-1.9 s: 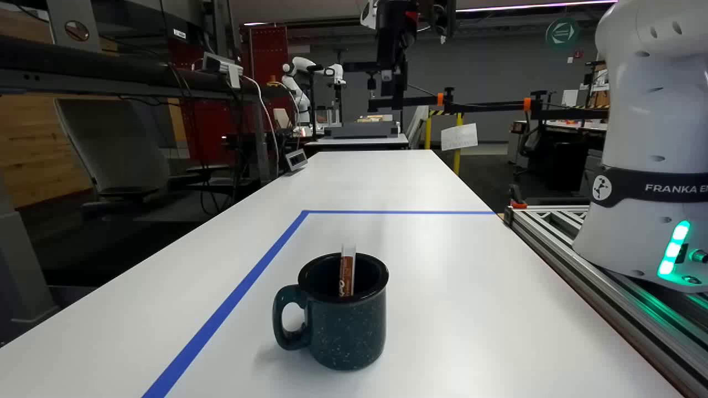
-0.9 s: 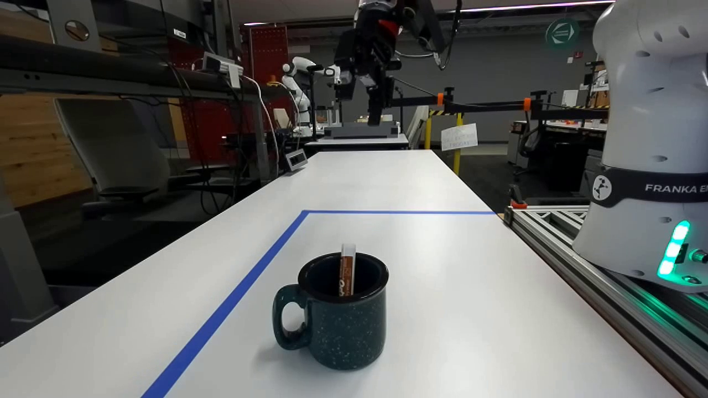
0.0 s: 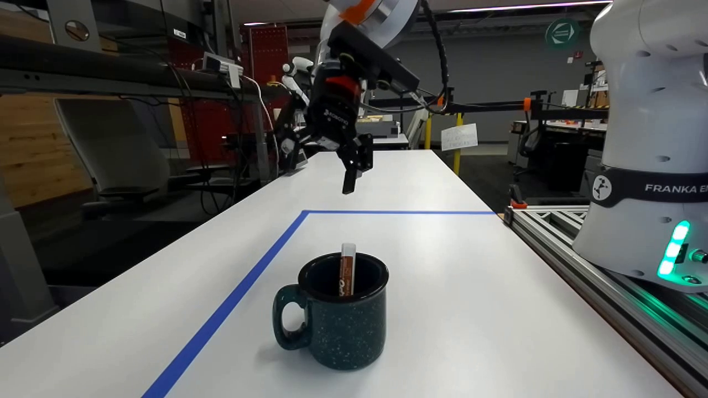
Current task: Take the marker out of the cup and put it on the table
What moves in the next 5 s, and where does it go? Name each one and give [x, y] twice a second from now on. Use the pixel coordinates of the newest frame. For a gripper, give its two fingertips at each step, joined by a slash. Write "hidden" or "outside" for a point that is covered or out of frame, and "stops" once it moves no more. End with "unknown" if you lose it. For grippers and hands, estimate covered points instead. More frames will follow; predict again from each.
gripper: [348, 193]/[295, 174] [354, 211]/[296, 198] [363, 217]/[309, 208] [365, 222]/[310, 214] [367, 224]/[312, 216] [378, 231]/[325, 227] [375, 245]/[341, 244] [371, 244]/[333, 243] [362, 248]/[333, 247] [366, 252]/[336, 252] [356, 254]/[343, 254]

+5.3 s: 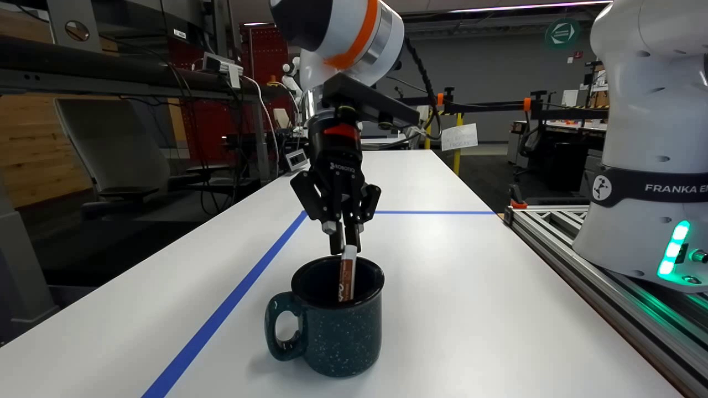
brown Expo marker: [345, 291] [342, 269] [342, 226] [332, 206] [341, 227] [361, 255] [378, 271] [373, 286] hidden hidden hidden
gripper: [355, 254]/[343, 254] [354, 232]/[342, 231] [364, 191]/[353, 186] [349, 170]/[338, 164] [360, 206]/[350, 202] [368, 230]/[358, 228] [377, 244]/[367, 243] [374, 251]/[354, 251] [388, 240]/[357, 254] [381, 231]/[363, 258] [326, 184]/[305, 210]

